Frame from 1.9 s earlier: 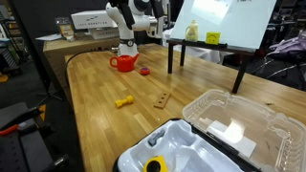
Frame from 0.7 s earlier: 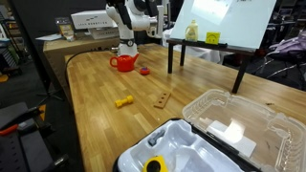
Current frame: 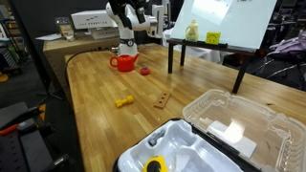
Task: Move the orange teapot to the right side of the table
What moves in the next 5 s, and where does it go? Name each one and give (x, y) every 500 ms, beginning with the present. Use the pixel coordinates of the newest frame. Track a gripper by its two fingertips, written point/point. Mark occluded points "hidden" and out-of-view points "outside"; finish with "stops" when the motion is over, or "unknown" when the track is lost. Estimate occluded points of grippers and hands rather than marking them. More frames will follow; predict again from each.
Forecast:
gripper: (142, 23)/(127, 27) (144, 24)/(129, 27) (139, 24)/(125, 26) (130, 34)/(117, 33) (130, 33)/(118, 32) (129, 37)/(118, 35) (127, 48)/(120, 45) (129, 52)/(123, 50) (129, 52)/(124, 50) (125, 50)/(120, 46) (121, 55)/(116, 50)

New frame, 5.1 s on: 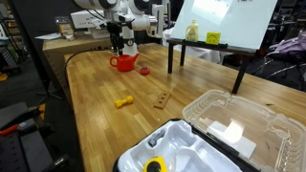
orange-red teapot: (125, 63) (125, 63) (125, 63) (126, 63) (127, 63) (131, 63) (131, 63) (125, 62) (121, 65) (123, 72) (128, 78)
gripper: (121, 55)/(116, 51) (119, 58)/(113, 54) (118, 60)/(113, 56) (117, 61)/(115, 59) (118, 61)/(117, 61) (123, 61)/(122, 61) (123, 63)/(122, 62) (114, 59)/(113, 58) (108, 63)/(107, 62) (110, 69)/(110, 68) (114, 75)/(115, 73)

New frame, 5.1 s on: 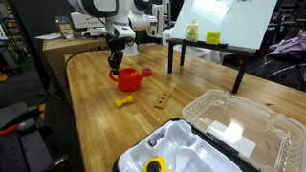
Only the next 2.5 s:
gripper: (115, 75)/(116, 73) (117, 75)/(120, 72) (110, 67)/(115, 61) (97, 55)/(99, 47) (85, 47)/(82, 40) unknown

